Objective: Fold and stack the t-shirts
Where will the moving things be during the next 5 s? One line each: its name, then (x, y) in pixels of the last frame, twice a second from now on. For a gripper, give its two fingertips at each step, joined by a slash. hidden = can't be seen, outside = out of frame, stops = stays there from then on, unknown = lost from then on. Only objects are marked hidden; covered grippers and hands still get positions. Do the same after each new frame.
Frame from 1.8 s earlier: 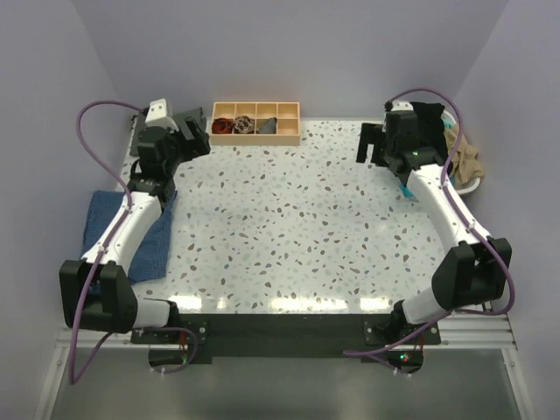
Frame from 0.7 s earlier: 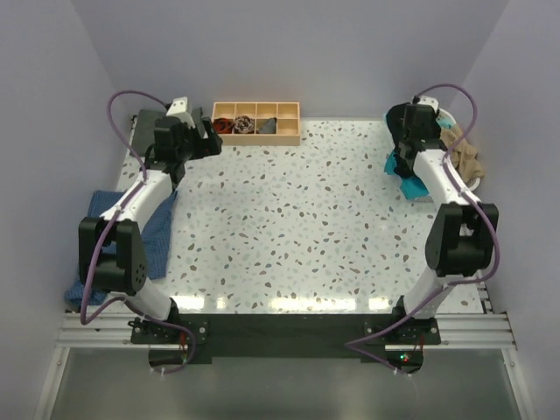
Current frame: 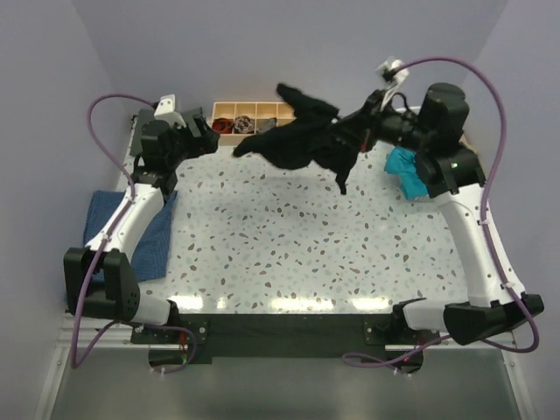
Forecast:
black t-shirt: (306, 137) (287, 240) (287, 241) (287, 241) (290, 233) (293, 224) (306, 233) (308, 236) (308, 236) (307, 200) (286, 220)
robot's left gripper: (191, 139)/(218, 134) (189, 145)/(216, 140) (249, 210)/(271, 214) (270, 236)/(292, 244) (291, 243)/(291, 243) (231, 187)/(231, 187) (190, 196)/(222, 194) (235, 196)/(263, 199) (262, 207)/(286, 212) (263, 193)/(263, 193) (237, 169)/(237, 169)
robot's right gripper: (329, 126)/(329, 126) (305, 193)/(306, 193) (321, 183)/(349, 175) (321, 206)/(347, 201) (332, 202)/(332, 202) (358, 188)/(359, 188) (353, 229)/(357, 228) (321, 243)/(335, 239) (342, 227)/(357, 223) (338, 197)/(338, 197) (308, 229)/(309, 227)

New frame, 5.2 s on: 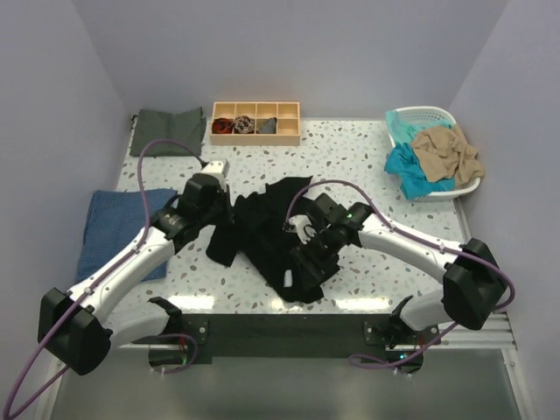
black t-shirt: (276, 238) (274, 241) (274, 241) (274, 241) (273, 238) (270, 233) (267, 228) (267, 236) (267, 246) (268, 254) (268, 254)
robot's left gripper: (232, 210)/(232, 210) (227, 223)/(227, 223) (226, 224)/(226, 224) (227, 224)/(227, 224) (219, 215)/(219, 215) (184, 193)/(184, 193) (165, 208)/(165, 208) (155, 164)/(155, 164) (211, 218)/(211, 218) (216, 229)/(216, 229) (217, 228)/(217, 228)
robot's right gripper: (305, 285)/(314, 274) (309, 213)/(332, 205) (283, 242)/(298, 233) (282, 248)/(291, 242) (316, 207)/(316, 207) (359, 224)/(360, 224) (359, 211)/(360, 211) (362, 184)/(363, 184) (328, 250)/(350, 239) (305, 225)/(328, 215) (289, 241)/(307, 233)

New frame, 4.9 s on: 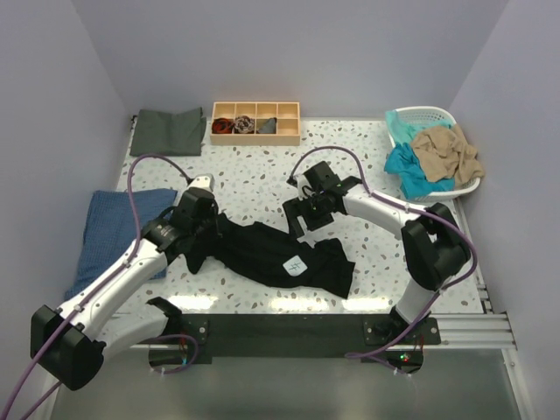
black t-shirt: (268, 254) (268, 254) (280, 243) (272, 222) (291, 257) (291, 257) (291, 257) (292, 255) (295, 247) (288, 222) (290, 235)
robot's left gripper: (216, 228)/(216, 228) (219, 230)/(219, 230) (219, 223)/(219, 223) (217, 154)/(217, 154) (222, 242)/(222, 242) (225, 235)/(225, 235) (227, 235)/(227, 235) (226, 235)/(226, 235) (216, 219)/(216, 219) (183, 186)/(183, 186) (204, 189)/(204, 189)
robot's right gripper: (290, 238)/(309, 230) (296, 249)/(302, 246) (308, 220)/(308, 219) (326, 205)/(326, 205) (314, 265)/(334, 250) (312, 249)/(328, 241) (324, 262)/(339, 258) (320, 258)/(323, 258) (327, 221)/(327, 221) (369, 186)/(369, 186) (368, 191)/(369, 191)

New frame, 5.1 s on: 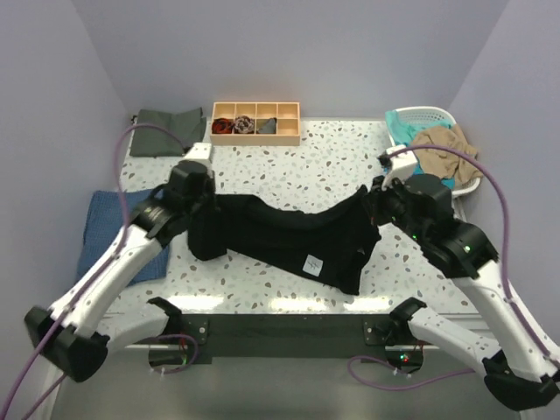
black t-shirt: (291, 238) (286, 234) (284, 232) stops
robot's left gripper: (213, 196)/(213, 196) (228, 162)/(239, 164) (217, 183)/(236, 185) (239, 216)/(256, 220) (238, 217)/(247, 220) (233, 204)/(233, 204) (195, 185)/(211, 185) (195, 170)/(216, 171) (229, 182)/(248, 188) (220, 189)/(239, 195) (218, 197)/(230, 200)
robot's right gripper: (362, 196)/(362, 196) (344, 194)/(344, 194) (339, 190)/(339, 190) (339, 190)/(339, 189) (339, 190)/(339, 190) (339, 191)/(340, 191) (335, 193)/(336, 193) (335, 196)/(335, 196) stops

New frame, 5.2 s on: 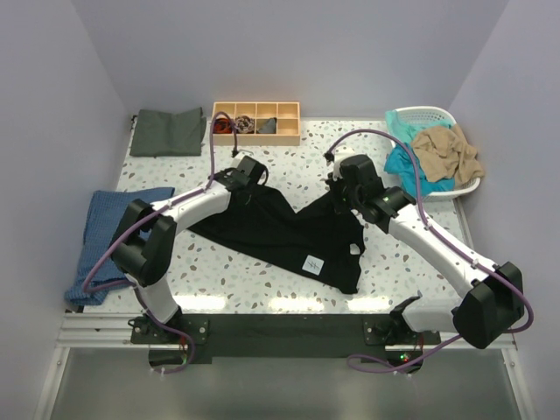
black t-shirt: (281, 229) (280, 223) (278, 202) (272, 220) (271, 281) (279, 276) (286, 252) (288, 238) (289, 228) (290, 234) (290, 238)
robot's left gripper: (222, 198)/(224, 198) (208, 168)/(208, 168) (160, 131)/(160, 131) (55, 170)/(55, 170) (48, 182)/(48, 182) (185, 173)/(185, 173) (203, 168)/(203, 168) (189, 146)/(189, 146) (191, 167)/(191, 167) (184, 184)/(184, 184) (182, 206)/(184, 205)
robot's right gripper: (333, 198)/(333, 198) (348, 193)/(348, 192) (394, 175)/(395, 175) (474, 193)/(475, 193) (482, 198)/(482, 198) (363, 192)/(363, 192) (357, 174)/(357, 174) (364, 148)/(364, 148) (351, 168)/(351, 168) (360, 190)/(360, 190) (358, 216)/(372, 217)

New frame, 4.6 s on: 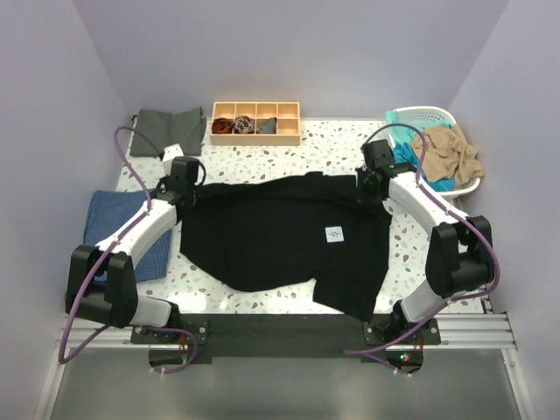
black t-shirt: (290, 238) (290, 238) (290, 238) (290, 238) (290, 238) (291, 238) (292, 237) (294, 232) (296, 222) (299, 211) (297, 222)
robot's left gripper: (183, 195)/(183, 195) (183, 207)/(184, 206) (186, 208)/(187, 208) (188, 210)/(189, 210) (188, 210)/(189, 210) (189, 211)/(189, 211) (189, 202)/(190, 202) (190, 196)/(191, 196) (189, 167)/(189, 167) (192, 158)/(192, 158) (192, 175)/(192, 175)
robot's right gripper: (362, 202)/(362, 202) (358, 208)/(375, 209) (348, 185)/(360, 188) (349, 176)/(353, 178) (347, 176)/(356, 179) (348, 177)/(348, 177) (363, 145)/(363, 145) (364, 184)/(364, 184) (364, 143)/(364, 143) (367, 104)/(367, 104) (360, 150)/(360, 150)

